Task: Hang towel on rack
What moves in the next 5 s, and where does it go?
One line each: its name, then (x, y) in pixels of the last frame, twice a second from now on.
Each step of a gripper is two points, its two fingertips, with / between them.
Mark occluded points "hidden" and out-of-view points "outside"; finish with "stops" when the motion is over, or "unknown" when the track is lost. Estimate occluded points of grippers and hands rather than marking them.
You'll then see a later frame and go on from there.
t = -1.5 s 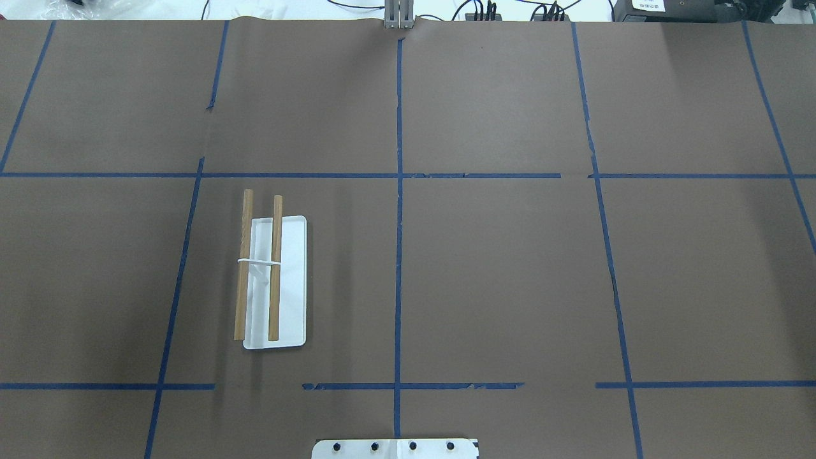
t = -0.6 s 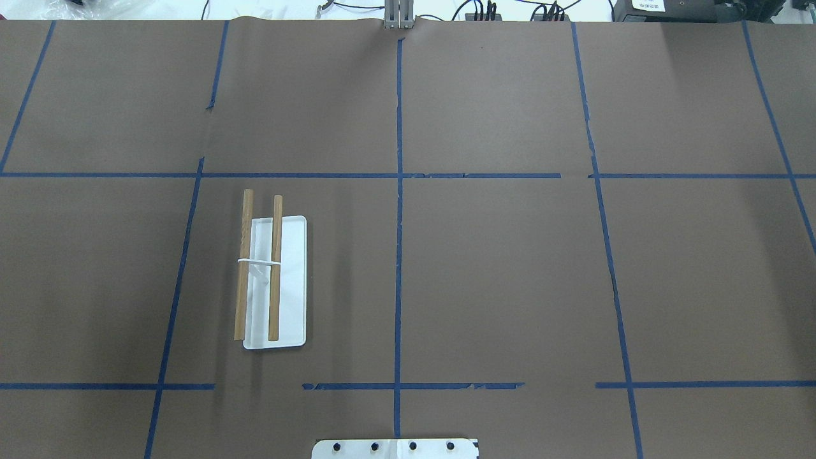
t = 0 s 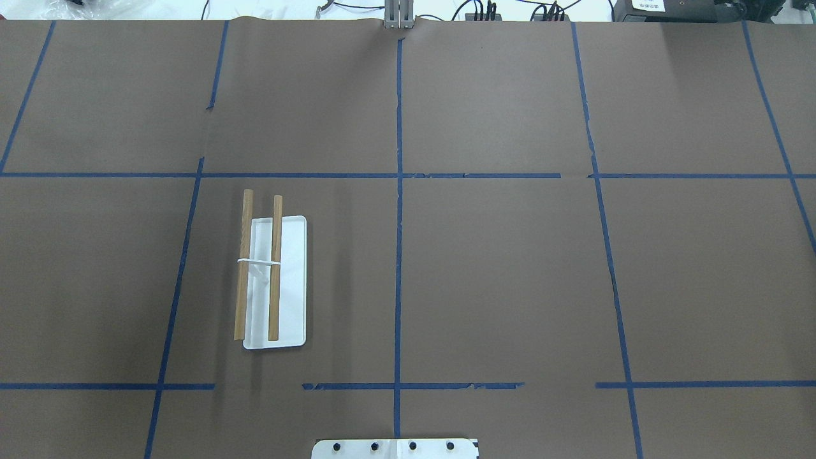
purple towel: hidden hidden hidden hidden hidden hidden hidden hidden hidden (663, 51) (599, 65)
robot's right gripper: outside outside outside outside outside outside outside outside outside (717, 34)/(721, 33) (613, 53)/(617, 52)

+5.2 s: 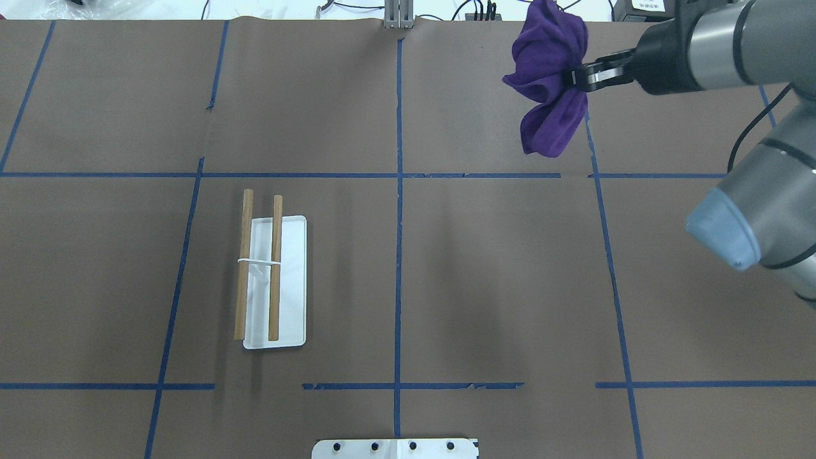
purple towel: (548, 77) (503, 99) (457, 121) (422, 138) (420, 141) (419, 144) (419, 149) (418, 153) (414, 154) (411, 155) (403, 147)
robot's left gripper: outside (101, 41)/(130, 6) (258, 78)/(292, 43) (362, 93)/(398, 55) (387, 90)/(426, 52) (398, 92)/(435, 58) (420, 99)/(438, 84) (429, 94)/(430, 93) stops
robot's right gripper: (564, 76)/(569, 74) (475, 134)/(480, 131) (440, 145)/(445, 142) (438, 146)/(443, 143) (437, 148)/(443, 145) (437, 149)/(442, 146) (436, 149)/(442, 146) (437, 150)/(443, 147) (432, 156)/(448, 147) (420, 170)/(472, 140) (466, 187)/(518, 155)

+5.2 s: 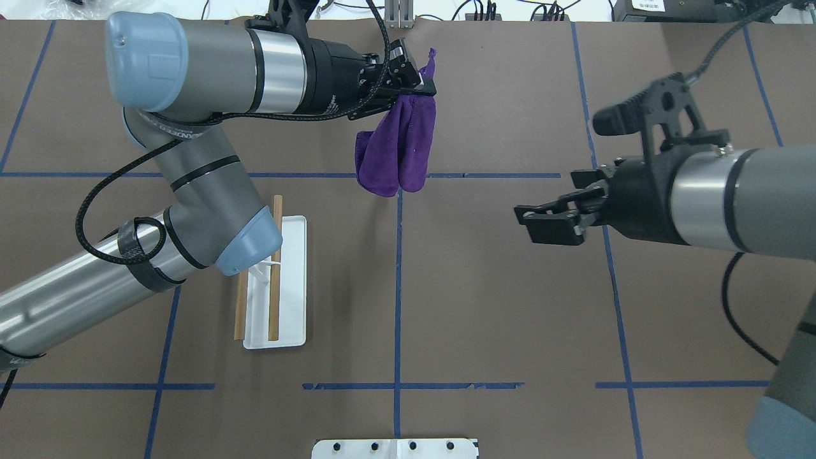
purple towel: (398, 140) (403, 153) (386, 170) (327, 199) (271, 223) (242, 222) (250, 225) (265, 229) stops
robot's left gripper: (432, 89)/(434, 88) (432, 84)/(434, 83) (390, 114)/(391, 113) (294, 143)/(295, 142) (201, 166)/(202, 165) (149, 182)/(150, 181) (146, 198)/(175, 190) (138, 215)/(197, 211) (85, 173)/(146, 184) outside/(28, 125) outside
robot's right gripper: (521, 208)/(573, 175) (668, 198)/(720, 168) (776, 168)/outside outside outside outside (813, 163)/outside (815, 166)/outside outside outside outside

